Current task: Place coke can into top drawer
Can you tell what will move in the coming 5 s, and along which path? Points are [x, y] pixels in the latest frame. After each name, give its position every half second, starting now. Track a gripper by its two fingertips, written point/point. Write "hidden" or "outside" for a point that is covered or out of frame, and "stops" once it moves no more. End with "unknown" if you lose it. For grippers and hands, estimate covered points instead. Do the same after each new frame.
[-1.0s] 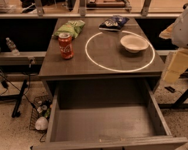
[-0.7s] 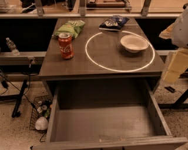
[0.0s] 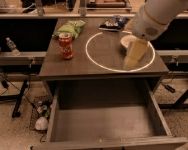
red coke can: [66, 46] [66, 46] [66, 46] [66, 46] [66, 46] [65, 47] [66, 47] [73, 48] [86, 52] [97, 66] [99, 76]
robot gripper with yellow fingers: [127, 69]/[125, 28] [106, 63]/[104, 24] [102, 62]/[102, 25] [83, 55]/[88, 24] [65, 52]/[72, 26] [57, 52]/[63, 34] [59, 50]/[64, 36] [67, 51]/[73, 37] [80, 55]/[86, 40] [91, 70]/[97, 54] [94, 80]/[97, 64]

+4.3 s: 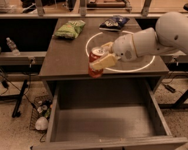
red coke can: [97, 62] [98, 72] [100, 82] [103, 93] [103, 101] [102, 107] [102, 108] [102, 108] [103, 108] [104, 108] [105, 108]
robot gripper with yellow fingers: [91, 66]/[96, 50] [93, 77]/[97, 61] [95, 87]/[98, 71] [98, 98]/[100, 82] [99, 107]/[100, 91] [98, 113]/[98, 97] [98, 114]/[98, 99] [98, 113]/[98, 98] [102, 118]/[102, 92] [110, 121]/[112, 86] [124, 109]/[128, 83]

